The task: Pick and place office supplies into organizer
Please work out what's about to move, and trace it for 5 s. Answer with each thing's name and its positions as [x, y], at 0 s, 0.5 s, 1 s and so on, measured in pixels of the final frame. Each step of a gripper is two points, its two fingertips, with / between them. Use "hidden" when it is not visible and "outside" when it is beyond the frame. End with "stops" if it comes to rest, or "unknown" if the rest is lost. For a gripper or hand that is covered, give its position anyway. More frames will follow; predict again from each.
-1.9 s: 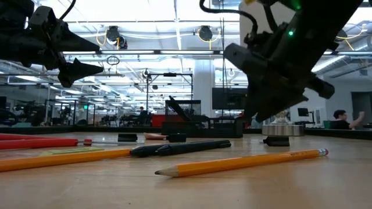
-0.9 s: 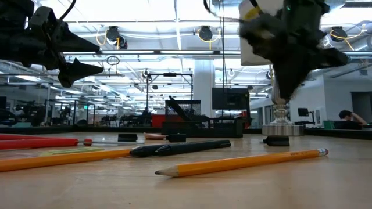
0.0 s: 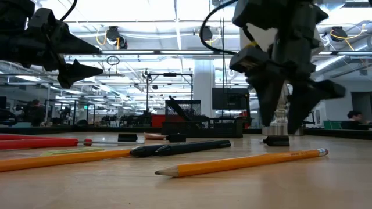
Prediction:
robot's right gripper: [267, 121]/[290, 128] [276, 127]/[295, 133] [268, 118]/[287, 128] [266, 119]/[299, 131] [271, 126]/[301, 134] [269, 136]/[298, 142] [268, 138]/[296, 143] [264, 138]/[288, 143] [276, 150]/[300, 152] [290, 158]/[314, 158] [294, 163]/[318, 162]

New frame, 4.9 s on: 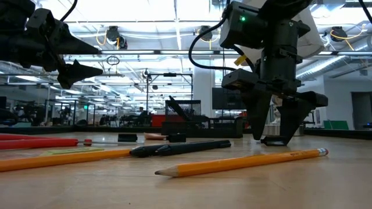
black binder clip: [274, 140] [274, 140] [278, 140] [279, 140] [239, 119] [194, 108] [182, 111] hidden hidden hidden hidden
robot's right gripper: [293, 162]/[317, 161] [295, 164]/[318, 162] [308, 164]/[321, 162] [296, 161]/[310, 160] [227, 113]/[238, 118] [192, 98]/[200, 104] [187, 105]/[195, 110] [185, 102]/[194, 106] [183, 99]/[193, 104] [171, 91]/[182, 99] [165, 84]/[176, 97]

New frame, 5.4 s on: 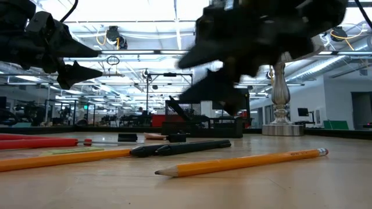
yellow pencil: [242, 163] [242, 163] [242, 163] [242, 163] [242, 163] [242, 163] [236, 158] [212, 139] [206, 144] [200, 150] [195, 154]
robot's left gripper: [103, 74]/[99, 56] [104, 72]/[100, 53] [104, 72]/[101, 52] [106, 49]/[101, 29] [106, 54]/[101, 30] [105, 65]/[101, 41] [105, 66]/[102, 41] [105, 68]/[101, 43] [104, 69]/[101, 45] [104, 71]/[101, 47] [104, 73]/[101, 49]
robot's right gripper: [187, 68]/[188, 97] [233, 61]/[230, 104] [290, 85]/[260, 120] [338, 109]/[296, 119] [337, 141]/[301, 140] [343, 152]/[308, 149] [325, 152]/[320, 151] [285, 122]/[284, 122] [262, 82]/[261, 82] [257, 82]/[253, 83] [277, 110]/[258, 116]

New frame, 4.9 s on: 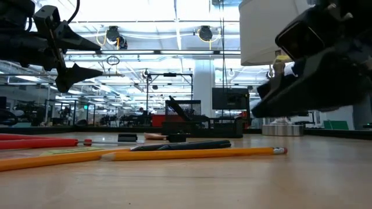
yellow pencil: [195, 154] [195, 154] [195, 153] [197, 138] [196, 75] [194, 57] [195, 62] [196, 68] [193, 83] [194, 88] [197, 97]
yellow pencil: [65, 159] [65, 159] [61, 160] [45, 162] stops
black pen with white logo: [173, 148] [173, 148] [170, 147] [159, 142] stops
yellow-green sticky notes: [71, 152] [71, 152] [68, 152] [55, 151] stops
robot's right gripper: [272, 105]/[257, 111] [280, 156]/[260, 153] [280, 176]/[273, 173] [274, 148]/[272, 148] [254, 66]/[252, 67] [229, 56]/[229, 56] [217, 58]/[218, 58] [222, 53]/[222, 53] [215, 67]/[215, 66] stops

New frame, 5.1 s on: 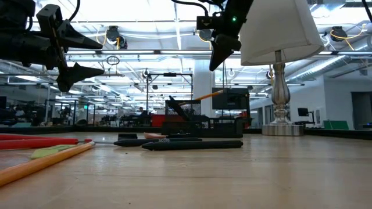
yellow pencil: [198, 99] [198, 99] [196, 99] [194, 100] [193, 104] [193, 104] [189, 96] [192, 107] stops
robot's left gripper: [105, 72]/[104, 48] [104, 75]/[103, 51] [104, 74]/[103, 50] [104, 74]/[102, 51] [104, 75]/[102, 51] [105, 74]/[103, 50] [104, 75]/[102, 51] [104, 75]/[102, 51] [104, 77]/[102, 55] stops
robot's right gripper: [213, 68]/[212, 66] [226, 75]/[226, 73] [233, 107]/[233, 107] [212, 71]/[212, 71] [217, 65]/[217, 65] [222, 91]/[222, 91] [206, 72]/[206, 72] [213, 86]/[213, 86] [208, 78]/[208, 78] [231, 52]/[228, 57] [245, 115]/[237, 117]

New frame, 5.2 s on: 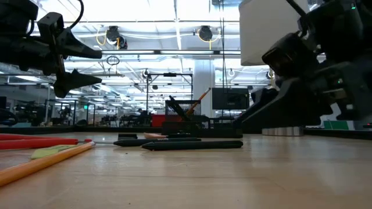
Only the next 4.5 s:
black pen: [192, 145] [191, 144] [190, 144] [190, 124] [192, 93] [194, 61] [194, 67] [196, 81] [193, 96] [188, 109]
robot's right gripper: [246, 123]/[237, 123] [240, 143]/[233, 141] [239, 146]/[236, 145] [237, 140]/[235, 140] [220, 102]/[219, 103] [217, 61]/[217, 62] [212, 53]/[213, 54] [210, 67]/[211, 67] [205, 84]/[205, 84] [195, 78]/[195, 75]

